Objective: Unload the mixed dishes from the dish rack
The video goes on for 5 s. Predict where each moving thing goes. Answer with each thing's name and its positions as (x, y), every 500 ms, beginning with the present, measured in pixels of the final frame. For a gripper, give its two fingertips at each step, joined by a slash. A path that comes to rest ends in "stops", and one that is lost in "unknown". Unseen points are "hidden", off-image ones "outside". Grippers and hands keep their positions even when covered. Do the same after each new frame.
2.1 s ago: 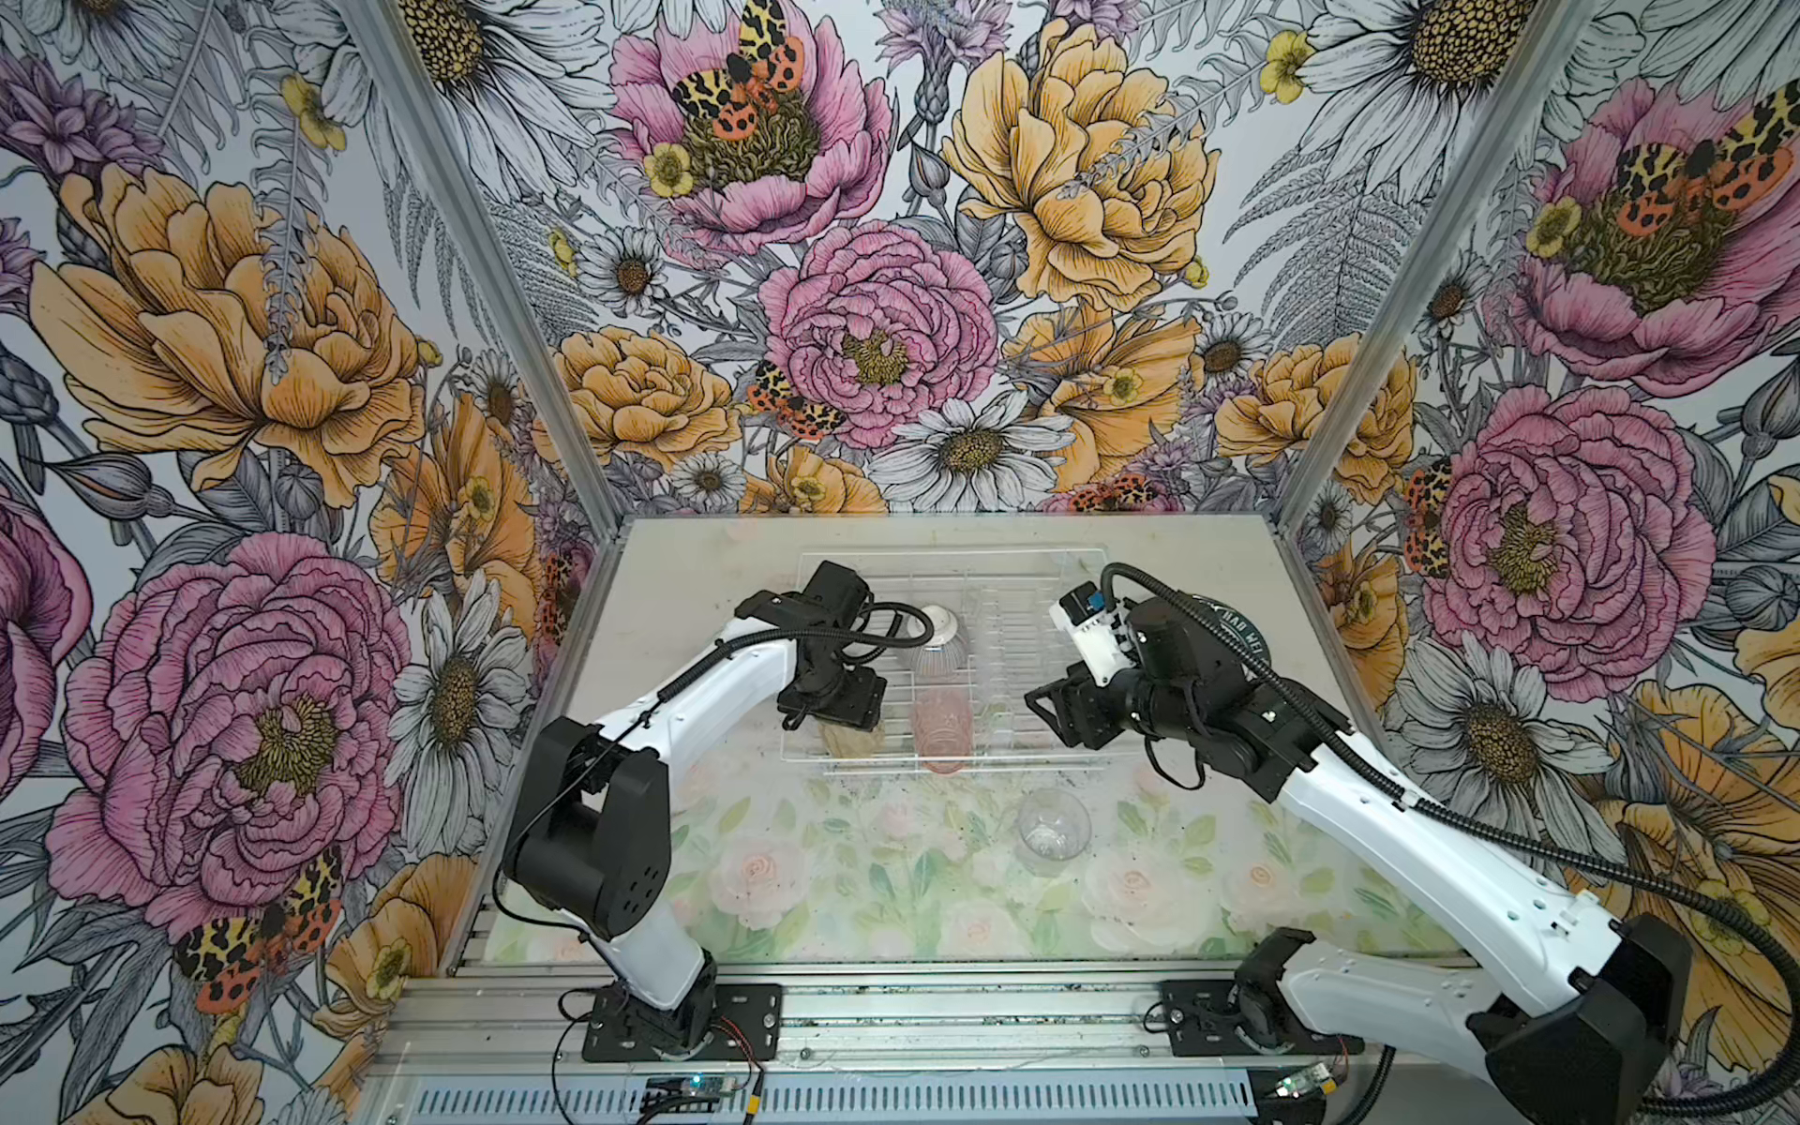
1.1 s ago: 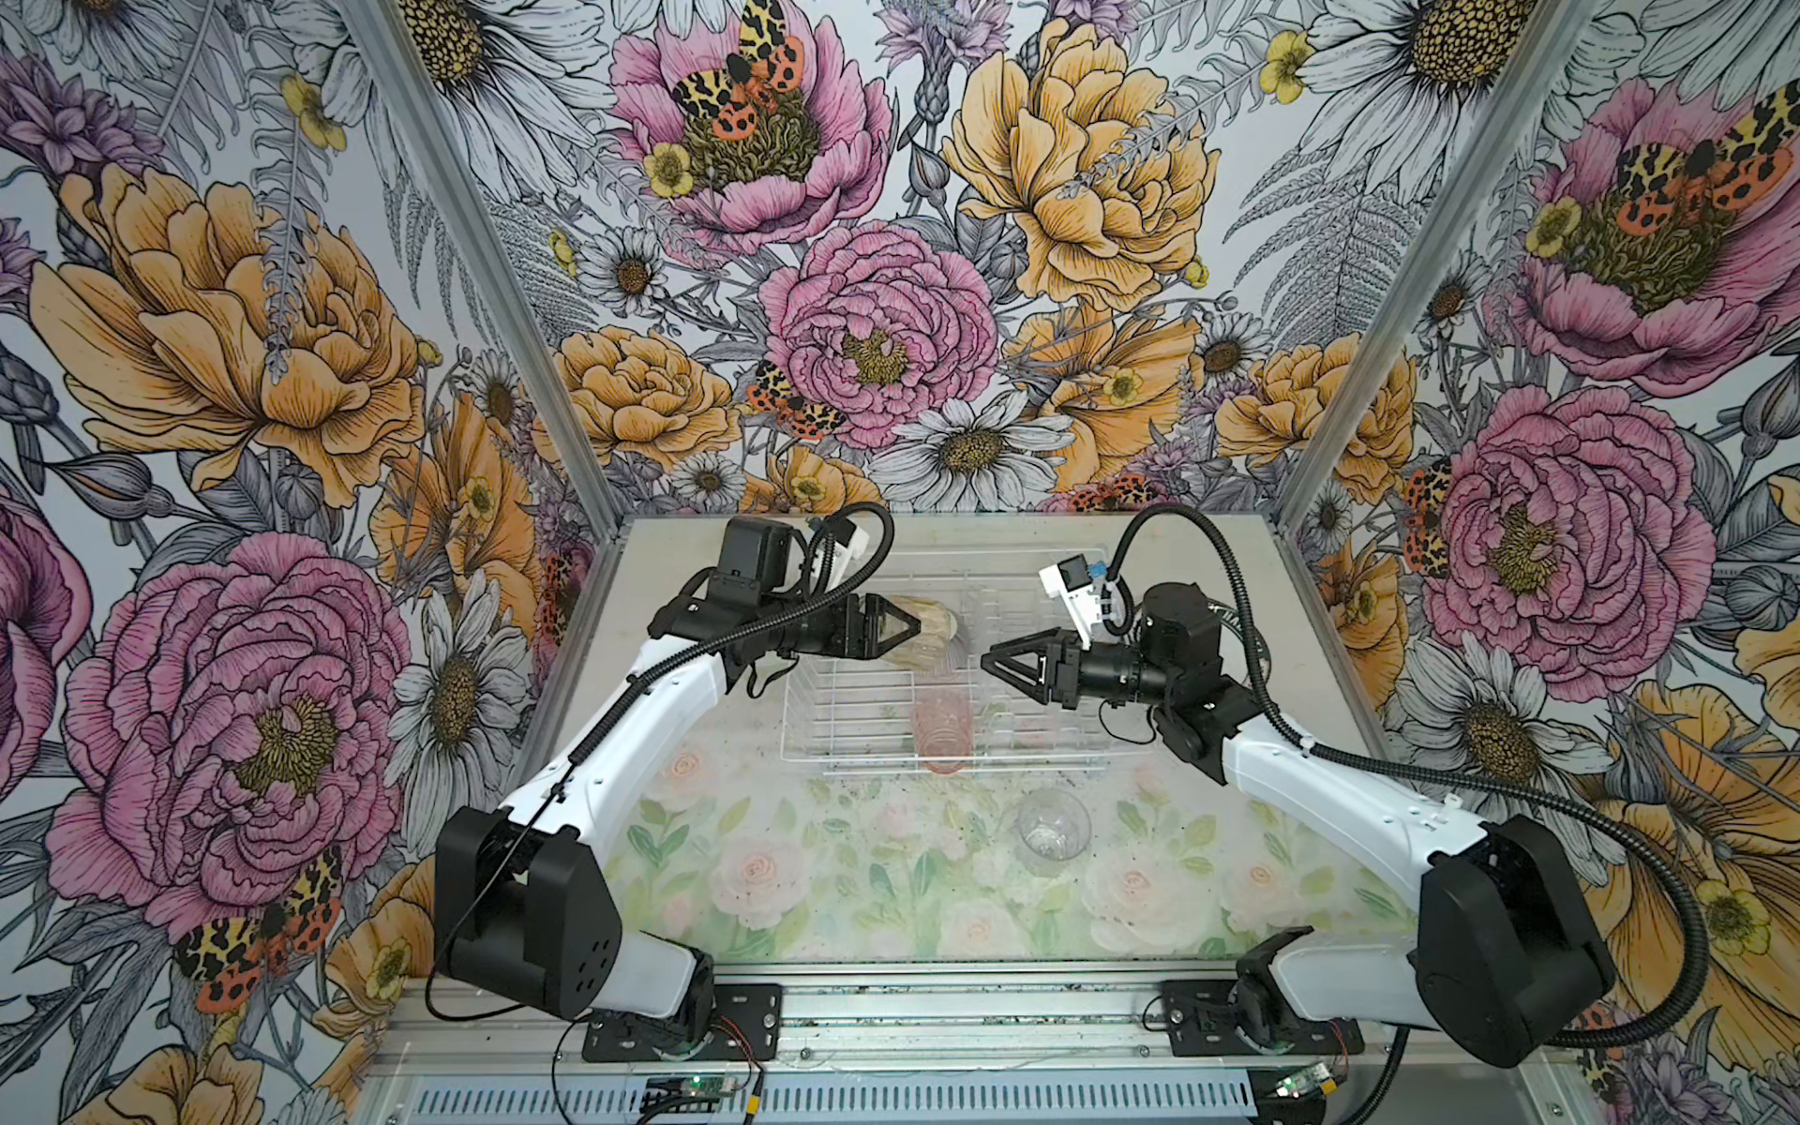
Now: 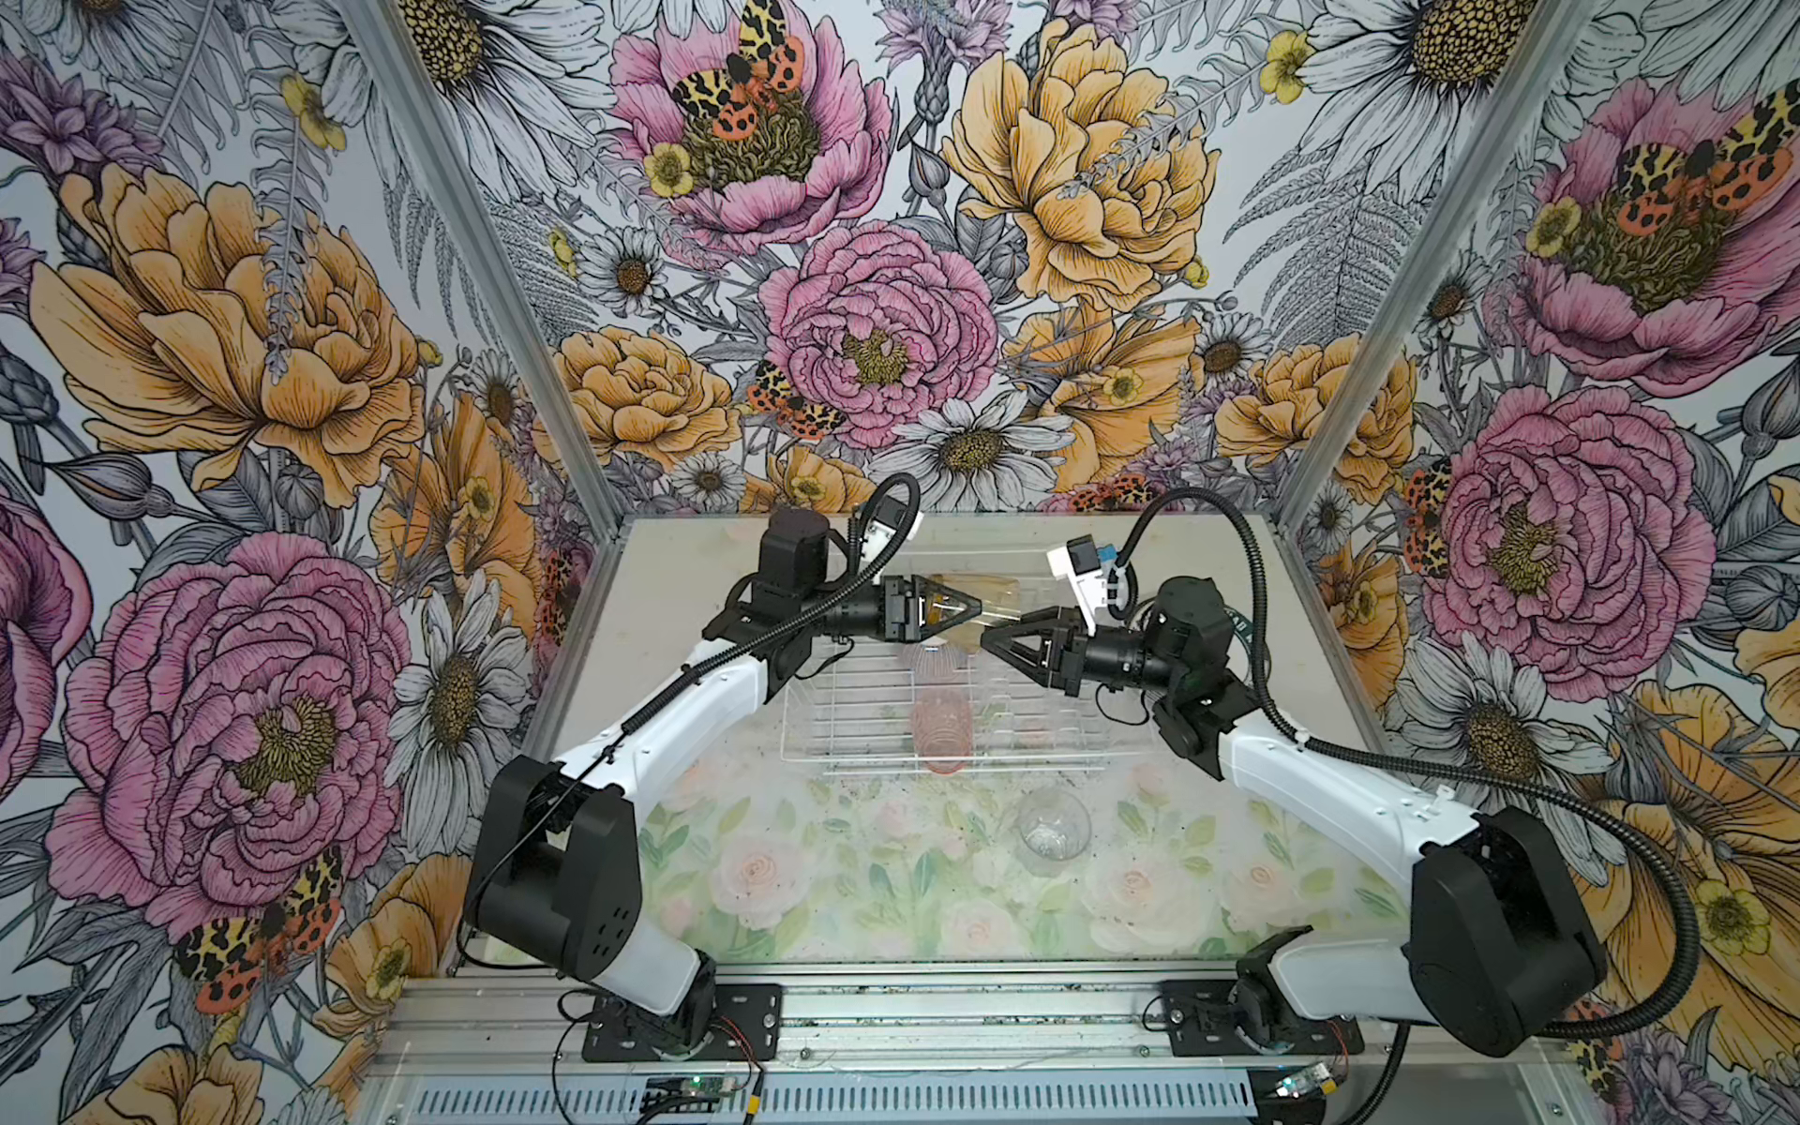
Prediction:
yellow translucent cup: (976, 605) (987, 599) (987, 599) (992, 620) (976, 723) hidden hidden hidden hidden hidden hidden
left gripper: (982, 602)/(976, 613) (990, 596)/(984, 607) (984, 596)/(979, 607) (935, 586)/(929, 600) (868, 600)/(859, 620) (850, 616)/(842, 638) (841, 619)/(832, 641) (836, 621)/(828, 644) (835, 624)/(827, 646) (863, 645)/(851, 670) (904, 675)/(886, 704)
right gripper: (979, 641)/(990, 627) (982, 630)/(993, 619) (976, 630)/(987, 622) (983, 643)/(993, 631) (967, 747)/(995, 725) (958, 821)/(986, 808) (950, 835)/(982, 824) (948, 828)/(982, 819) (948, 823)/(982, 814) (979, 778)/(1010, 780) (1027, 713)/(1052, 732)

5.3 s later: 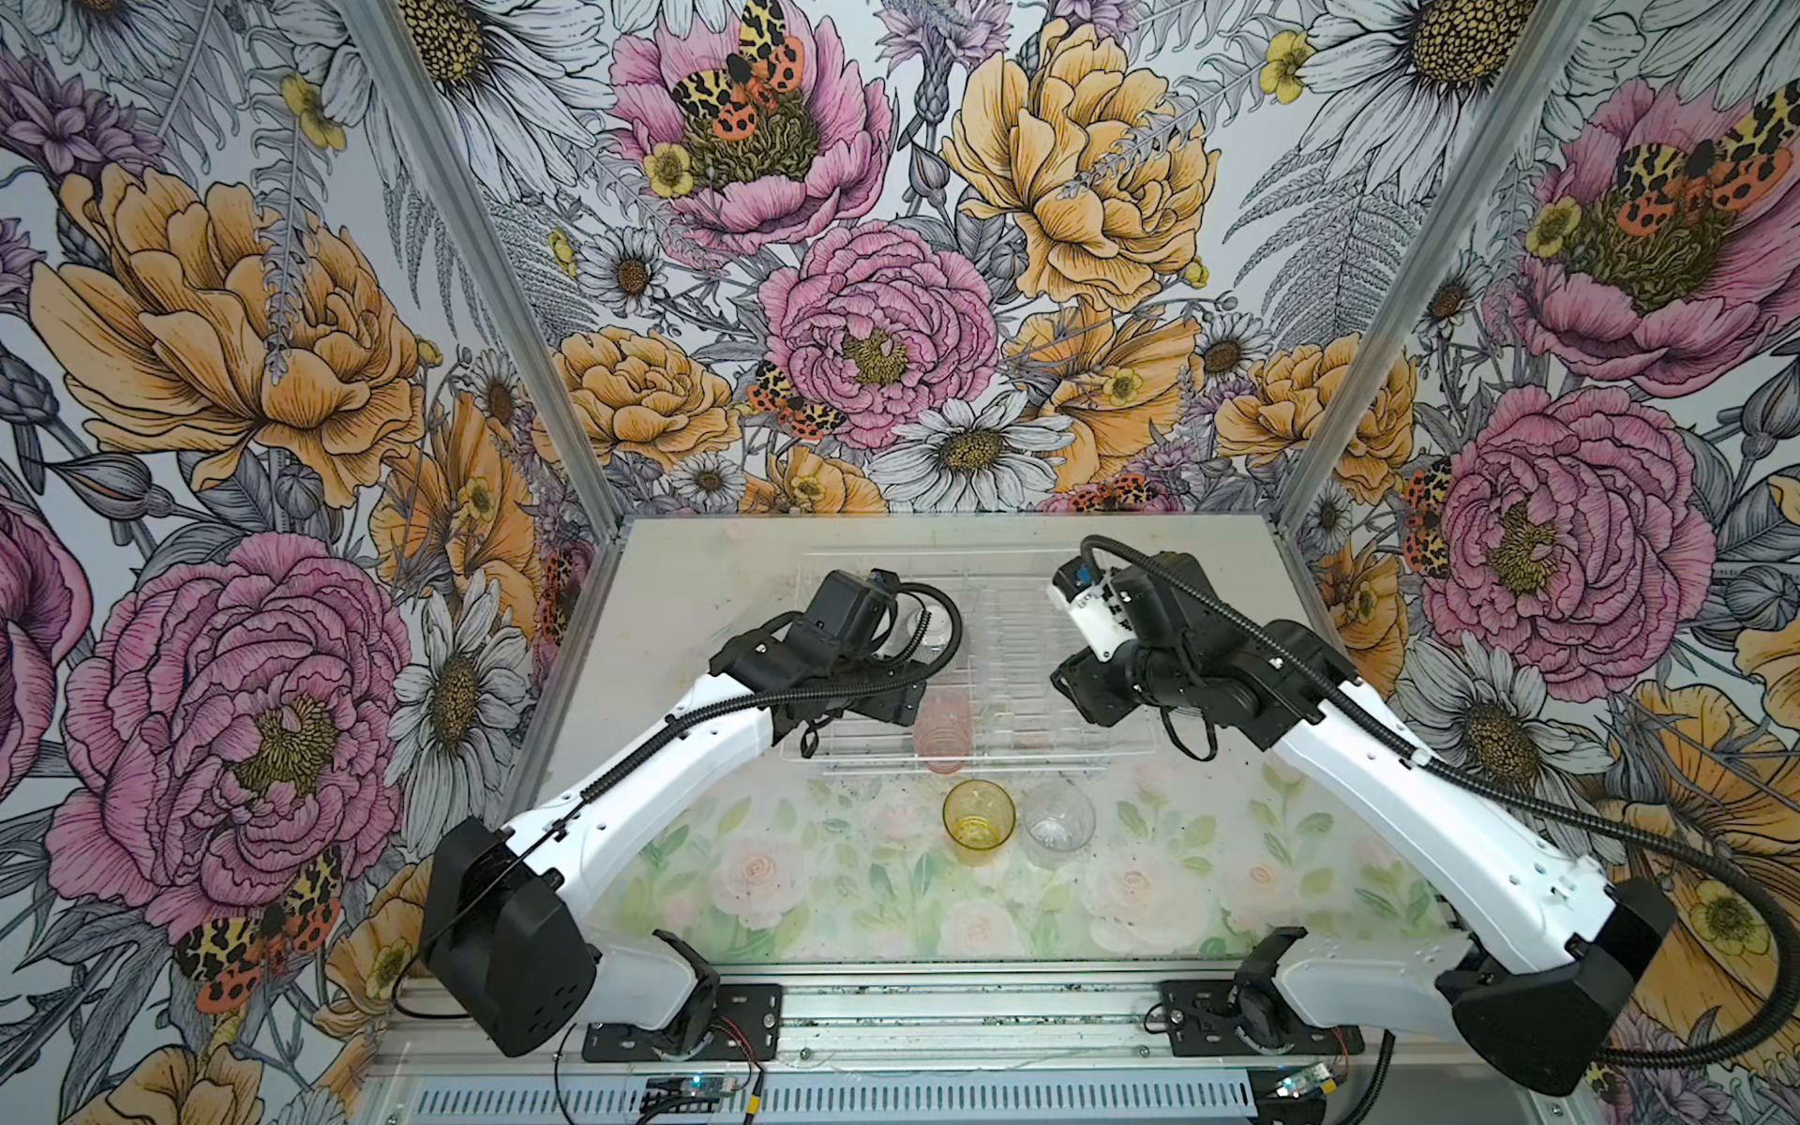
pink translucent cup: (942, 728) (942, 728) (942, 728) (942, 728) (937, 725) (910, 708) (883, 692) (918, 677) (947, 664) (963, 660) (974, 657)
left gripper: (925, 692)/(906, 723) (955, 718)/(917, 731) (978, 742)/(925, 738) (974, 750)/(922, 741) (962, 743)/(915, 734) (937, 719)/(892, 718) (911, 695)/(869, 703) (936, 675)/(913, 690) (955, 660)/(944, 676) (968, 657)/(960, 670) (977, 655)/(971, 667)
right gripper: (1052, 678)/(1074, 706) (1072, 667)/(1093, 693) (1087, 658)/(1107, 682) (1083, 658)/(1103, 677) (1083, 656)/(1103, 671) (1069, 657)/(1088, 665) (1055, 658)/(1074, 658) (1021, 668)/(1041, 655) (1014, 661)/(1028, 644) stops

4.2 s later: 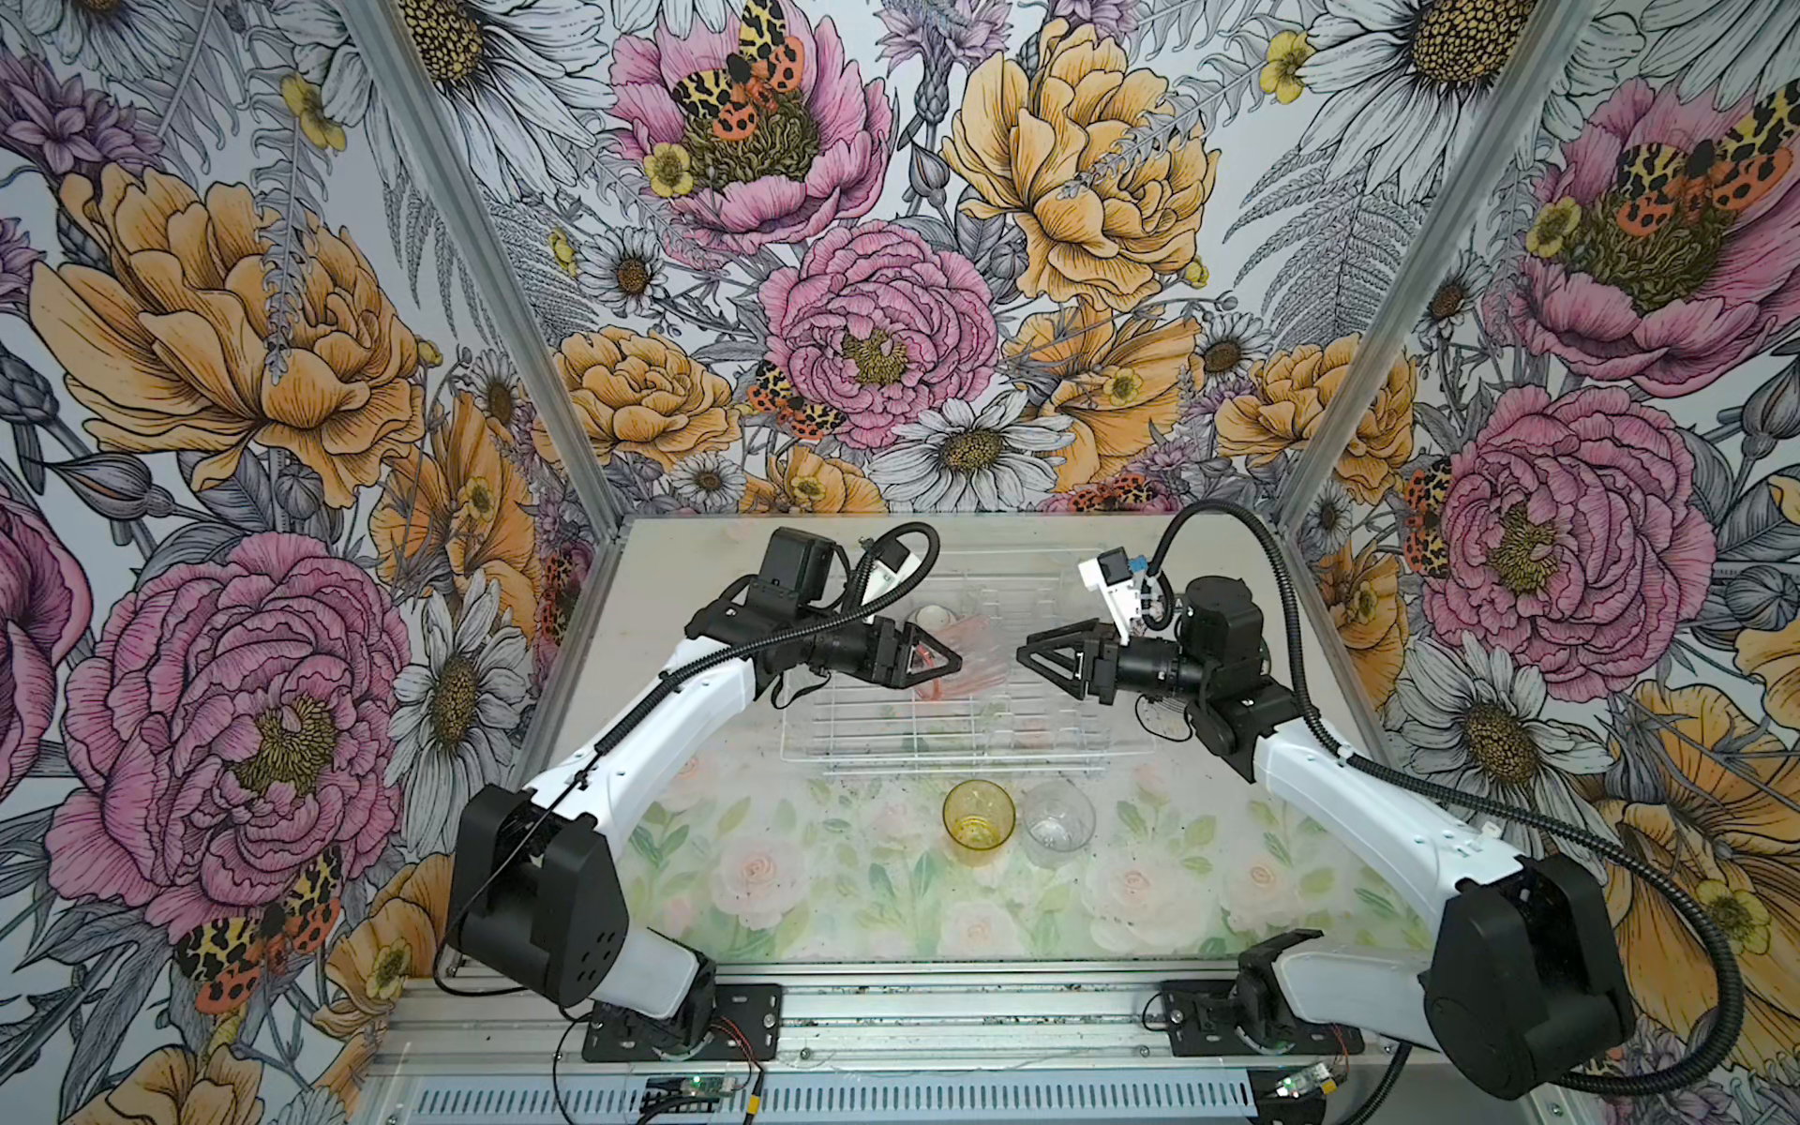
pink translucent cup: (956, 661) (967, 659) (978, 657) (987, 655) (988, 649) (990, 636) (924, 739) hidden hidden hidden hidden
left gripper: (962, 658)/(953, 672) (972, 656)/(964, 669) (981, 654)/(975, 666) (990, 652)/(984, 663) (982, 643)/(976, 655) (951, 616)/(942, 633) (887, 588)/(879, 605) (835, 598)/(827, 617) (809, 606)/(800, 626) stops
right gripper: (1015, 655)/(1027, 638) (1012, 653)/(1021, 638) (1009, 651)/(1016, 638) (1007, 650)/(1012, 640) (1003, 651)/(1009, 642) (990, 644)/(996, 636) (917, 757)/(939, 736) (887, 807)/(916, 792) (878, 819)/(909, 808) stops

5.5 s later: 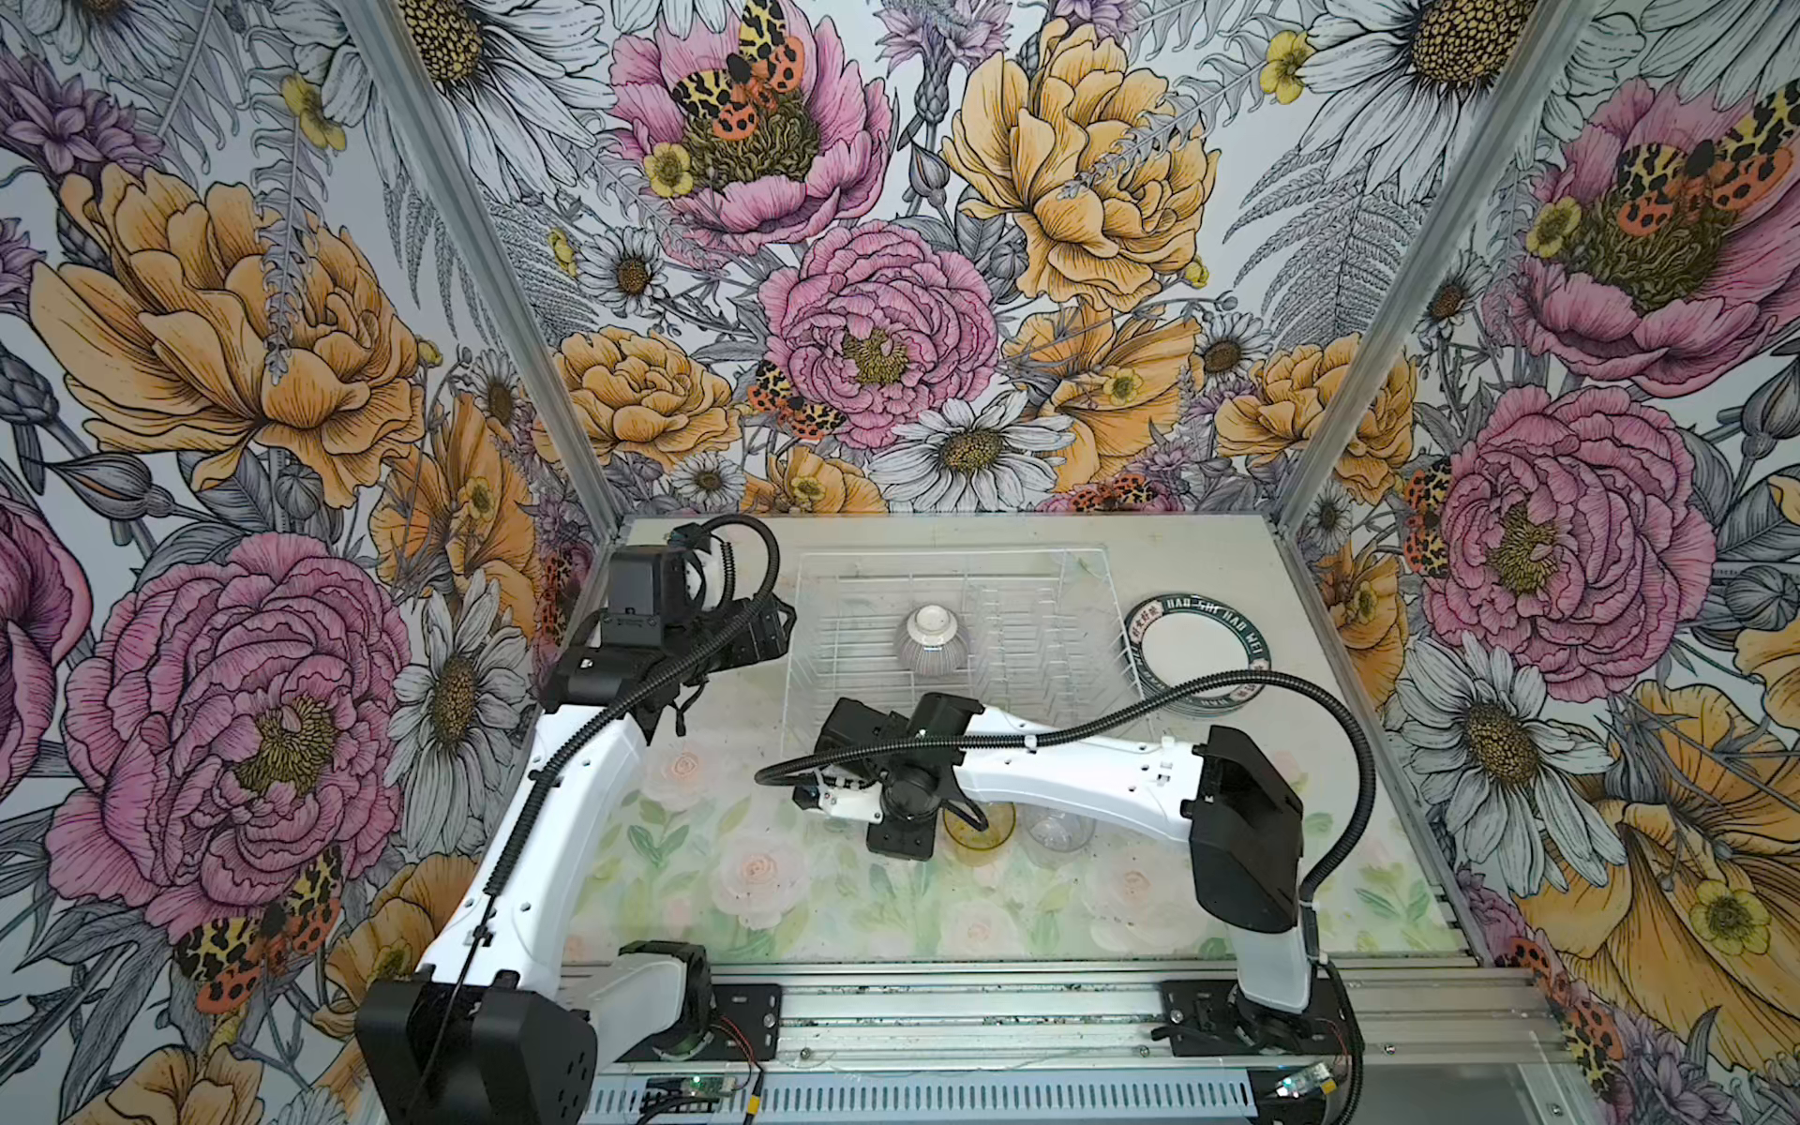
left gripper: (796, 610)/(787, 630) (888, 618)/(877, 646) (947, 624)/(909, 628) (951, 632)/(914, 632) (950, 632)/(914, 632) (947, 630)/(913, 630) (938, 632)/(905, 632) (934, 630)/(901, 636) (931, 624)/(901, 637) (934, 606)/(913, 622) (944, 592)/(927, 609)
right gripper: (877, 804)/(917, 793) (1004, 667)/(1030, 685) (1068, 642)/(1088, 665) (1079, 633)/(1097, 656) (1077, 633)/(1094, 655) (1074, 633)/(1091, 655) (1053, 638)/(1070, 651) (1026, 645)/(1042, 647) (999, 652)/(1013, 644) (984, 651)/(995, 640) (976, 646)/(987, 637)

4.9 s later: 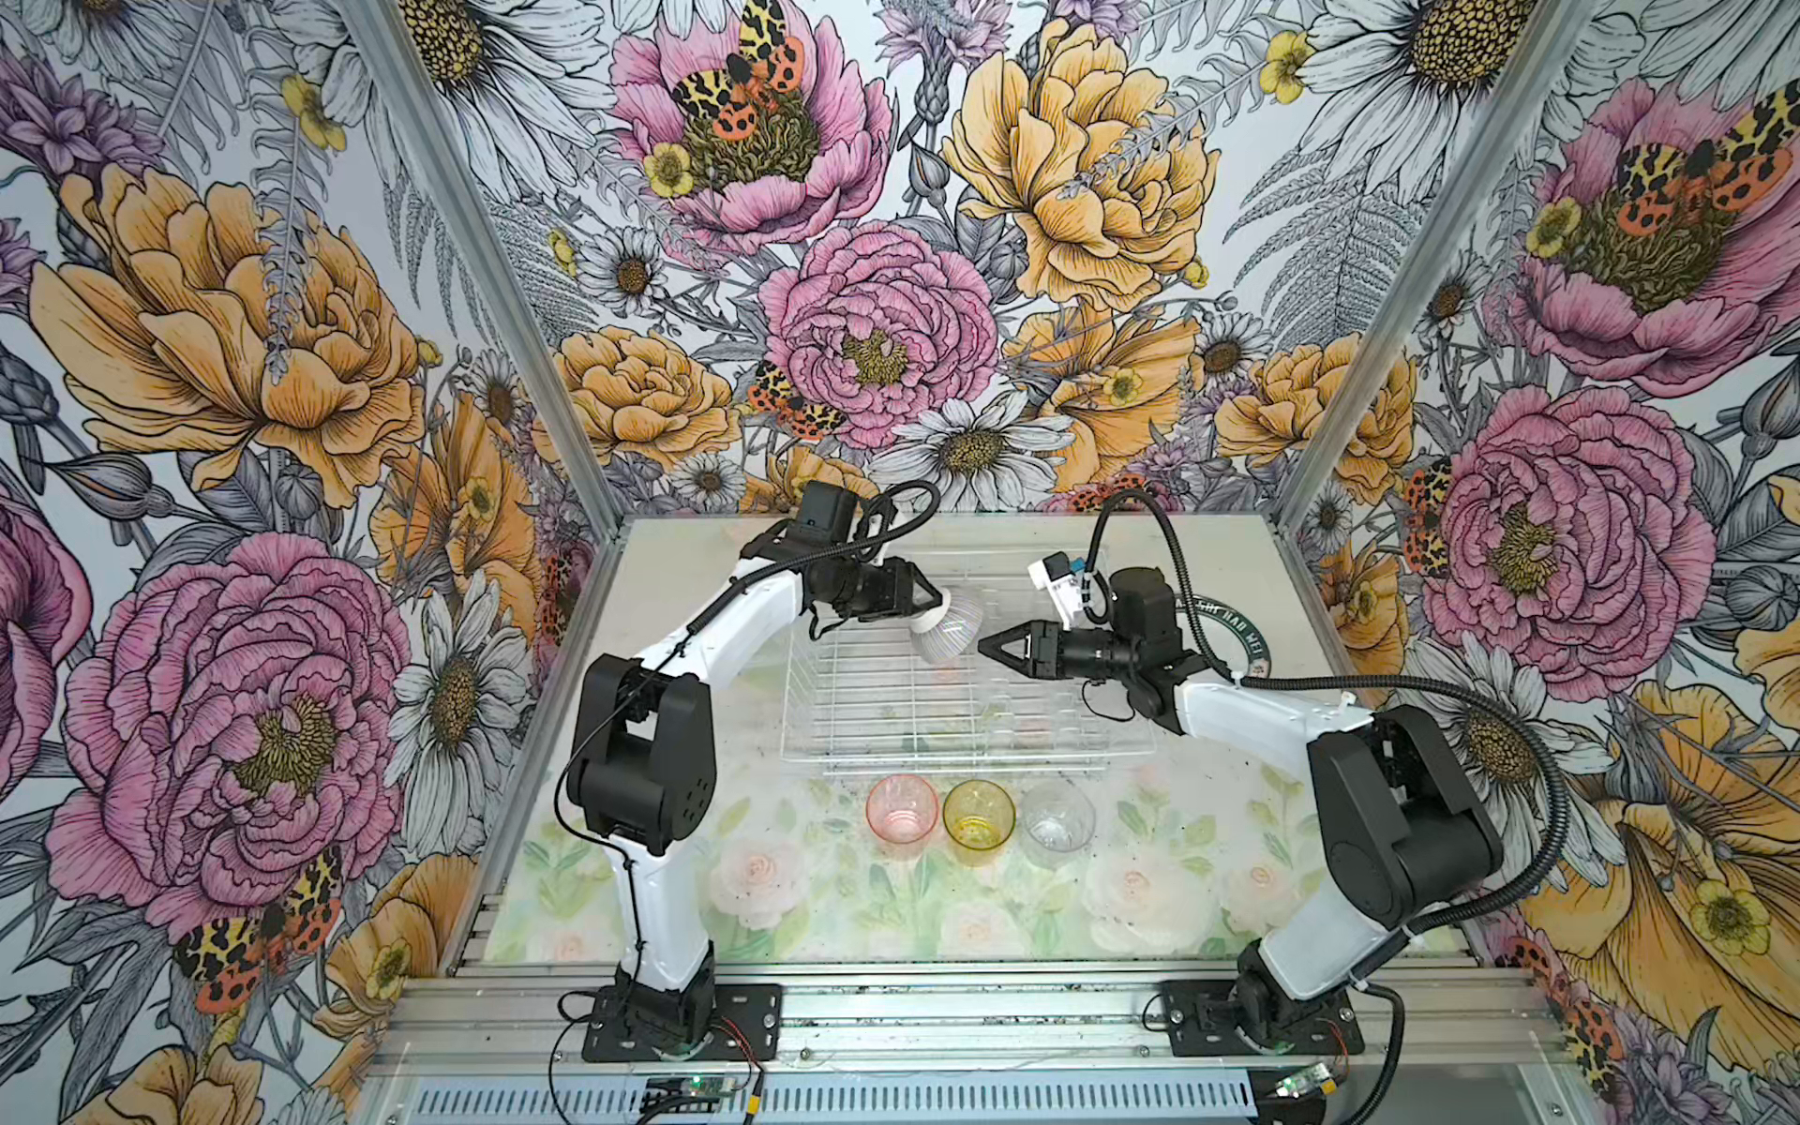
purple striped bowl: (948, 624) (962, 613) (972, 599) (979, 591) (982, 592) (985, 597) (978, 607) (972, 617) (959, 638) (912, 699) (832, 827)
left gripper: (942, 593)/(925, 610) (953, 585)/(937, 599) (959, 573)/(944, 587) (962, 565)/(948, 579) (965, 566)/(952, 580) (968, 566)/(957, 580) (963, 562)/(953, 575) (957, 558)/(949, 569) (869, 581)/(861, 599) (782, 605)/(775, 627) (737, 613)/(731, 636)
right gripper: (976, 647)/(987, 638) (976, 638)/(984, 627) (972, 623)/(981, 613) (971, 610)/(980, 600) (974, 600)/(983, 590) (973, 597)/(981, 588) (964, 607)/(972, 597) (955, 617)/(964, 606) (937, 651)/(954, 640) (890, 718)/(913, 706) (807, 841)/(830, 830)

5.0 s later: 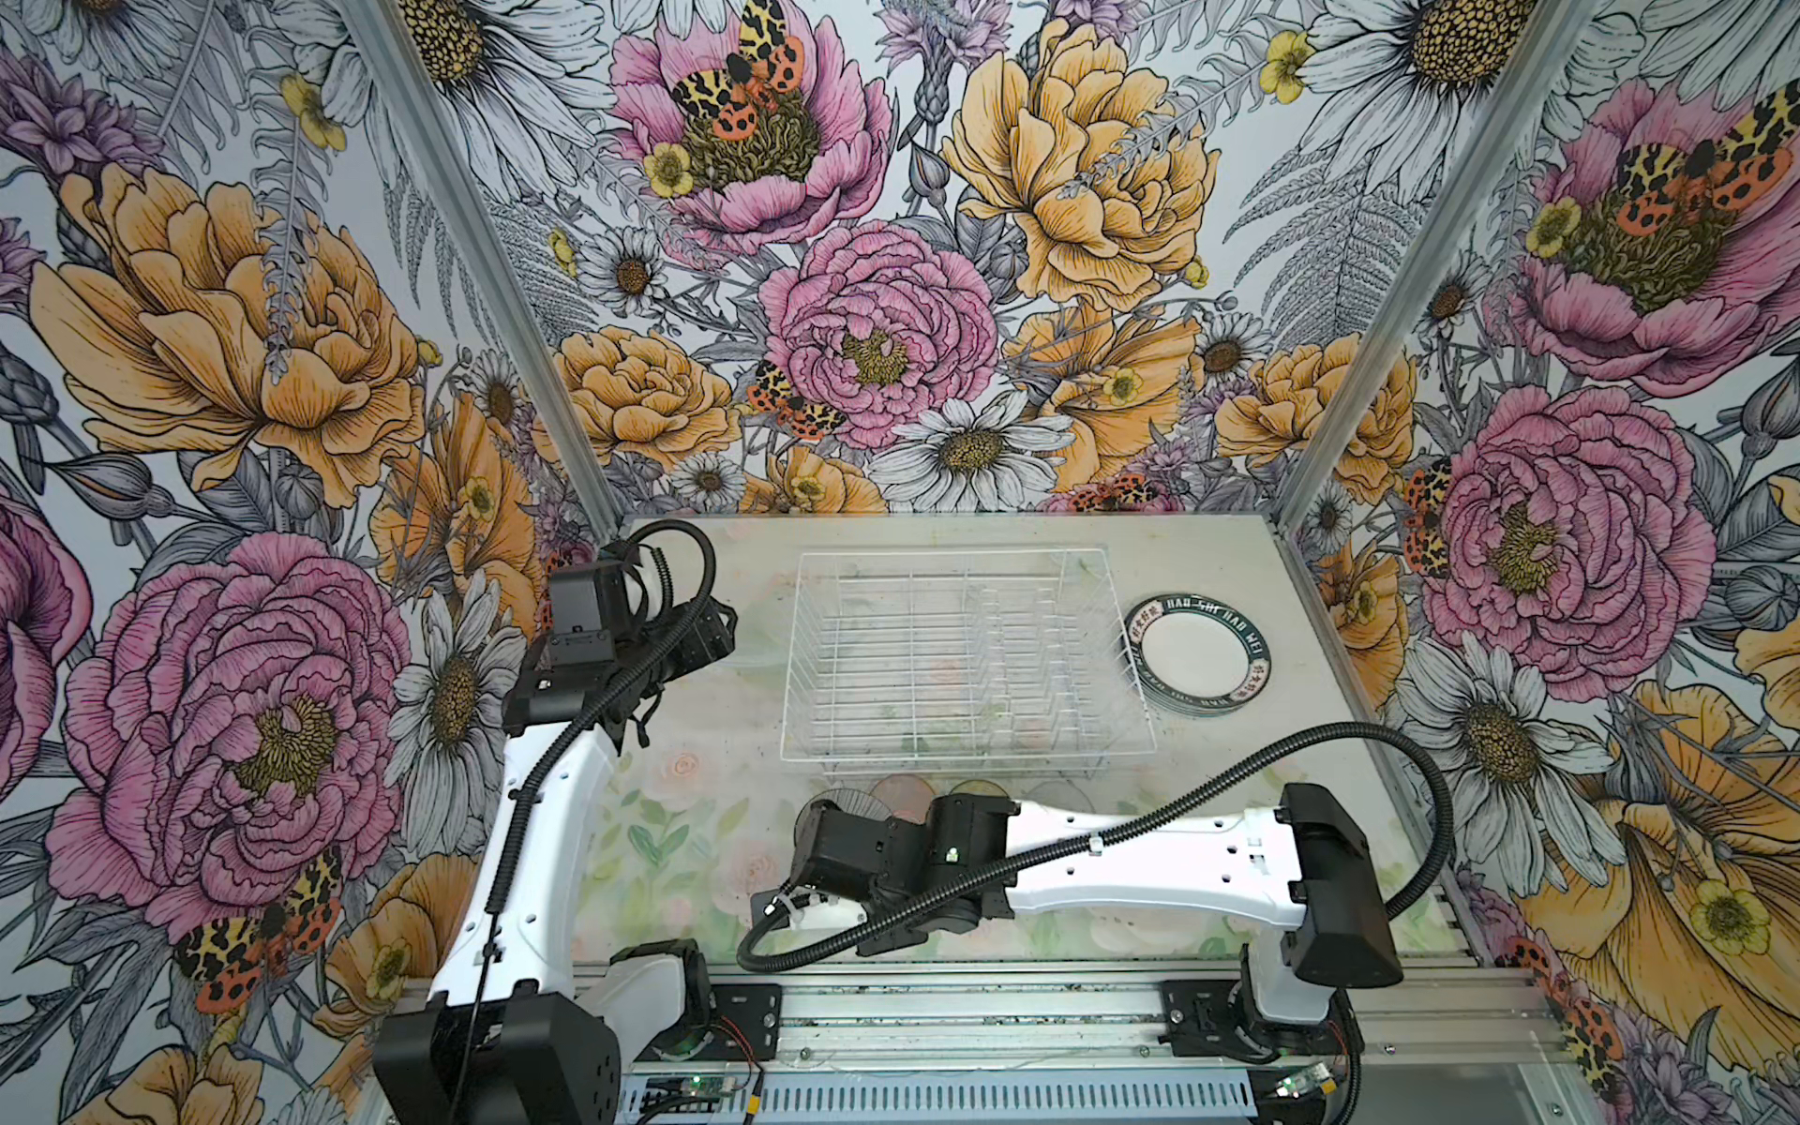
left gripper: (737, 613)/(731, 636) (723, 610)/(717, 630) (720, 602)/(714, 622) (720, 602)/(714, 622) (720, 602)/(714, 622) (723, 602)/(717, 622) (723, 602)/(717, 622) (726, 604)/(722, 627) (731, 617)/(732, 647) (732, 642)/(744, 681) (733, 649)/(749, 691)
right gripper: (807, 841)/(830, 830) (779, 861)/(799, 849) (765, 852)/(785, 841) (764, 847)/(783, 837) (762, 841)/(782, 832) (759, 838)/(785, 827) (759, 816)/(787, 804) (981, 680)/(1000, 695) (1161, 629)/(1176, 636) (1226, 670)/(1245, 638) (1215, 670)/(1237, 637)

